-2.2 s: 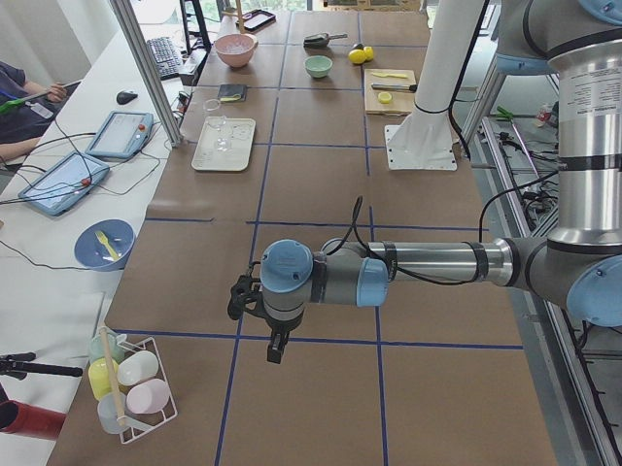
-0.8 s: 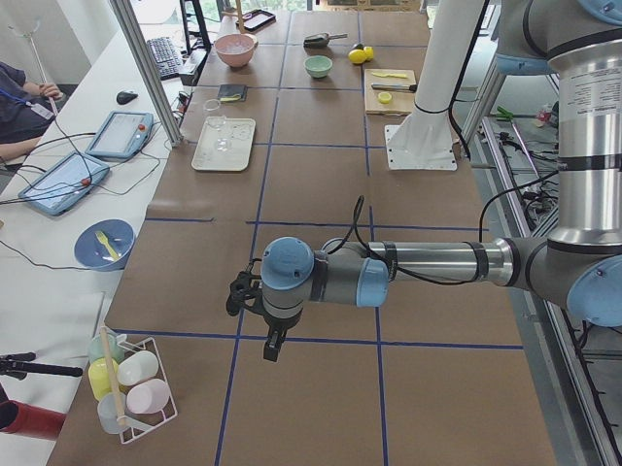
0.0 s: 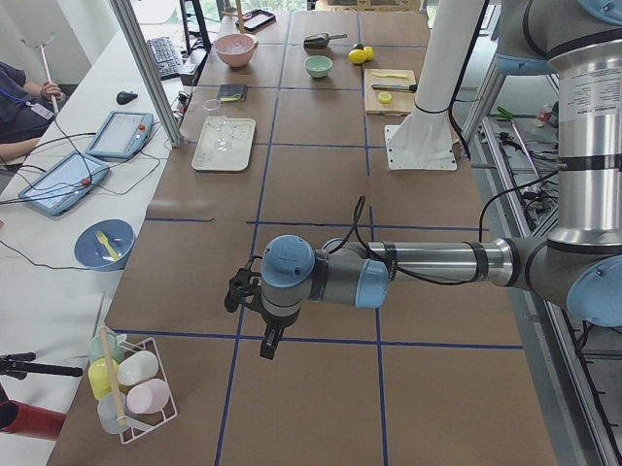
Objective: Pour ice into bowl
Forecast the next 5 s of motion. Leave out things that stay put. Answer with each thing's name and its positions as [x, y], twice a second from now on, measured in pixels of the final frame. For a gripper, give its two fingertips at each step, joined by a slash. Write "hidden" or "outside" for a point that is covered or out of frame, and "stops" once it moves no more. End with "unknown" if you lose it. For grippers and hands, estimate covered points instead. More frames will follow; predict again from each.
green bowl: [318, 66] [318, 66] [318, 66] [318, 67] [318, 68] [313, 71] [306, 75] [308, 100] [308, 123] [306, 146] [304, 155]
robot's right gripper: [313, 13]/[310, 6] [313, 34]/[309, 27] [315, 55]/[314, 49] [318, 64]/[317, 56] [317, 66]/[317, 62] [313, 65]/[313, 64] [305, 72]/[305, 72] [307, 95]/[308, 95] [312, 125]/[312, 124] [308, 145]/[308, 144] [305, 149]/[305, 147]

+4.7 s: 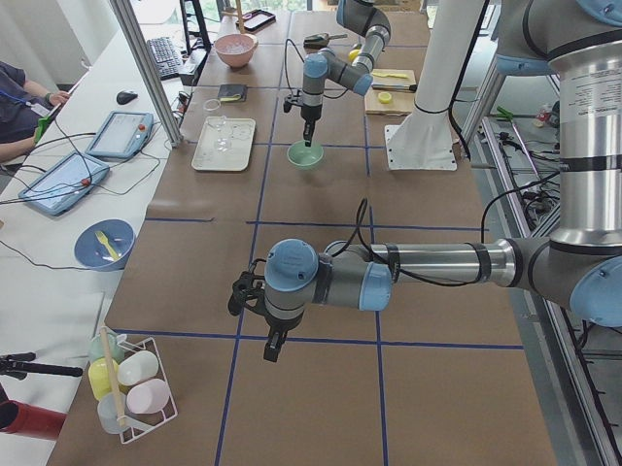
robot's left gripper: [274, 352]/[286, 316] [274, 352]/[286, 316] [273, 353]/[286, 317] [261, 344]/[278, 310] [240, 324]/[263, 295] [223, 282]/[252, 260] [234, 246]/[257, 223] [250, 238]/[267, 215] [271, 243]/[283, 219] [292, 255]/[299, 230] [302, 263]/[308, 238]
robot's right gripper: [308, 148]/[308, 147] [301, 149]/[303, 145] [294, 126]/[296, 116] [284, 82]/[282, 72] [282, 42]/[275, 33] [293, 15]/[287, 8] [303, 11]/[298, 4] [307, 11]/[302, 4] stops

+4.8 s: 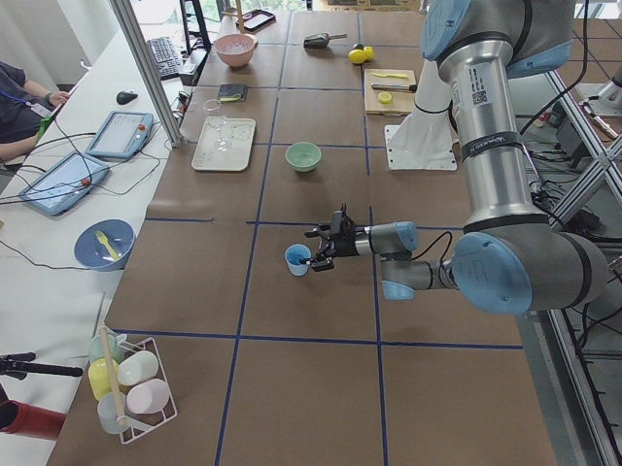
light blue cup: [298, 259] [298, 259] [298, 259] [298, 260] [297, 261] [296, 262] [294, 264] [292, 264] [288, 262] [284, 252] [281, 231]
robot's left gripper: [299, 261]/[305, 236] [306, 267]/[311, 243] [305, 268]/[310, 245] [304, 271]/[309, 248] [299, 277]/[304, 253] [297, 279]/[301, 256] [292, 284]/[295, 260] [287, 281]/[290, 258] [281, 281]/[284, 259] [279, 272]/[282, 255] [276, 253]/[282, 239]

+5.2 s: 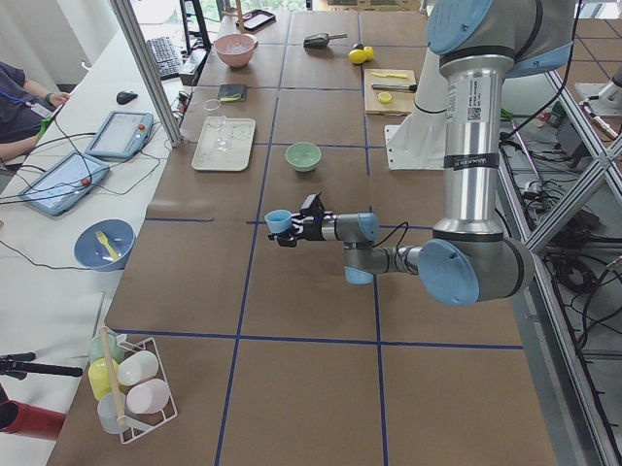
light blue cup: [279, 221] [275, 191] [274, 169] [281, 162] [288, 154] [287, 153] stops
robot's left gripper: [269, 237]/[277, 225] [263, 199]/[273, 192] [259, 173]/[270, 173] [266, 163]/[277, 167] [278, 153]/[287, 162] [278, 146]/[285, 159] [279, 145]/[283, 161] [280, 143]/[283, 160] [280, 141]/[284, 158] [279, 133]/[284, 149] [277, 148]/[287, 156]

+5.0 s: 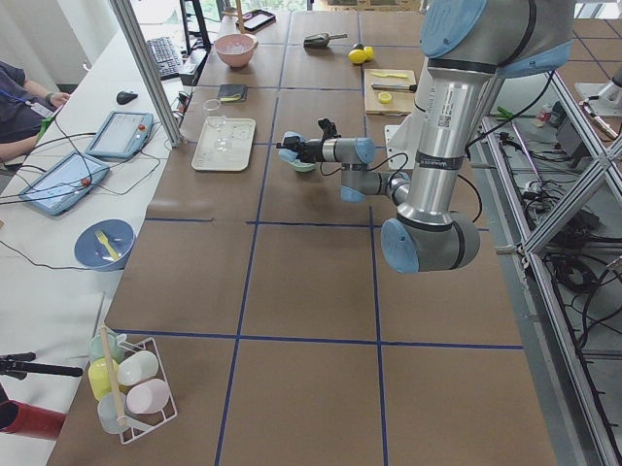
light blue cup: [290, 148] [290, 171] [290, 194] [291, 217] [290, 230] [290, 244] [291, 252] [293, 256] [295, 259] stops
robot's left gripper: [277, 147]/[287, 155] [281, 163]/[292, 159] [286, 191]/[294, 179] [283, 230]/[289, 213] [281, 249]/[285, 232] [283, 263]/[286, 245] [282, 266]/[284, 249] [286, 271]/[289, 253] [288, 274]/[291, 255] stops

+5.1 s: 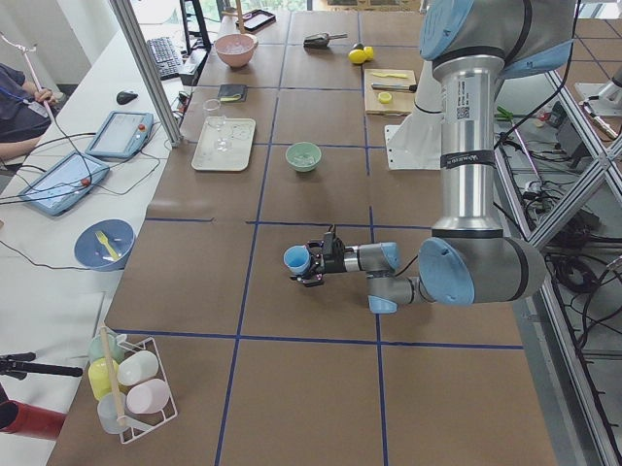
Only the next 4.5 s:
robot's left gripper: [290, 276]/[294, 253] [293, 275]/[297, 252] [293, 275]/[298, 250] [292, 262]/[298, 236] [292, 239]/[301, 216] [274, 244]/[288, 225] [244, 258]/[262, 242] [230, 284]/[248, 262] [240, 329]/[255, 298] [269, 337]/[276, 301]
robot's right gripper: [315, 3]/outside [315, 3]/outside [315, 3]/outside [315, 3]/outside [315, 3]/outside [313, 1]/outside outside [307, 13]/[303, 7] [300, 36]/[297, 30] [311, 78]/[309, 70]

